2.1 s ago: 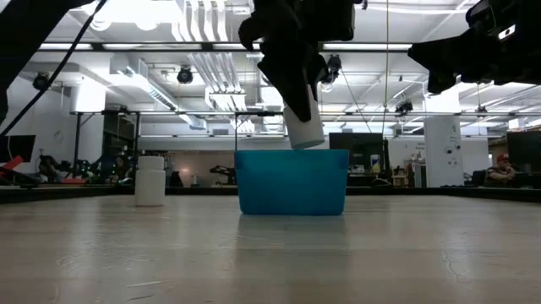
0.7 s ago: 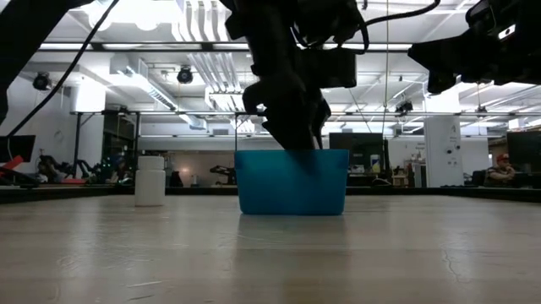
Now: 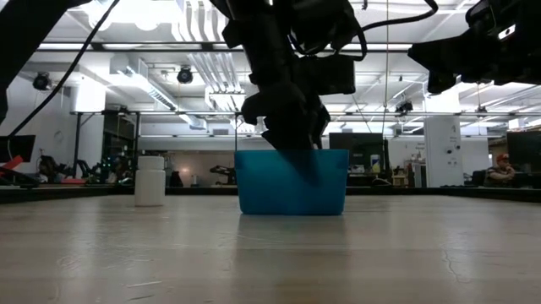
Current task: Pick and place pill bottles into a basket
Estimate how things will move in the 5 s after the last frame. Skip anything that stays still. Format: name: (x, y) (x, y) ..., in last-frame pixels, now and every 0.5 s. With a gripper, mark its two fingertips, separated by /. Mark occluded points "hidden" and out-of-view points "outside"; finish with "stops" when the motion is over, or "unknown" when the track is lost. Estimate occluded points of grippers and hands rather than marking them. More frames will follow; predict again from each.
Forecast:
robot's left gripper: (319, 177)/(313, 181) (323, 175)/(317, 179) (324, 175)/(318, 179) (327, 172)/(320, 177) (327, 156)/(320, 158) (311, 95)/(303, 88) (245, 76)/(226, 65) (198, 92)/(172, 84) (185, 117)/(164, 115) (181, 139)/(163, 140) (176, 155)/(159, 158)

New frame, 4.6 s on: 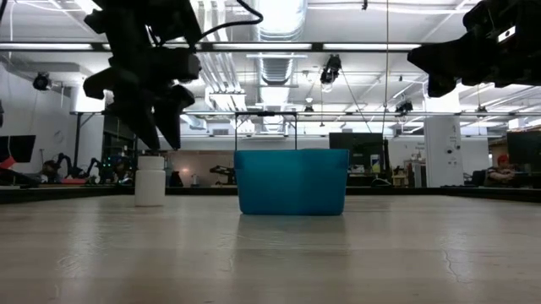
white pill bottle: (150, 182) (150, 182) (150, 182) (152, 180) (158, 172) (178, 143) (218, 97) (251, 98) (266, 112) (268, 142) hidden
robot's left gripper: (180, 143)/(162, 144) (175, 159)/(158, 162) (172, 172)/(155, 176) (168, 178)/(157, 181) (177, 169)/(165, 171) (195, 143)/(181, 143) (228, 93)/(214, 91) (266, 94)/(252, 92) (280, 110)/(267, 110) (279, 139)/(266, 142) (282, 144)/(270, 148)

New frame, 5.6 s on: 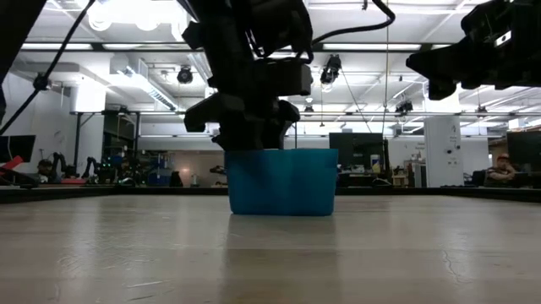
robot's left gripper: (280, 179)/(267, 185) (277, 176)/(266, 181) (278, 172)/(263, 178) (281, 150)/(266, 153) (284, 89)/(272, 83) (262, 81)/(254, 78) (232, 72)/(225, 69) (204, 51)/(197, 45) (176, 24)/(168, 14) (147, 19)/(138, 7) (129, 21)/(121, 13)

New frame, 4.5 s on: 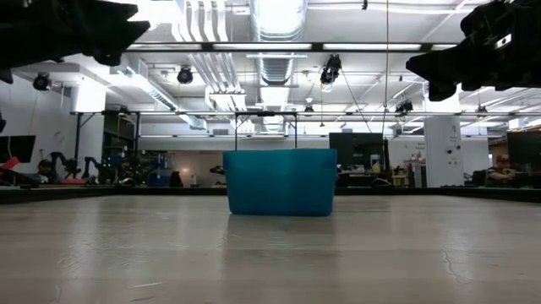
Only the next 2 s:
robot's left gripper: (147, 19)/(138, 7) (129, 21)/(121, 13) (128, 35)/(128, 35) (128, 50)/(128, 50) (130, 63)/(130, 63)

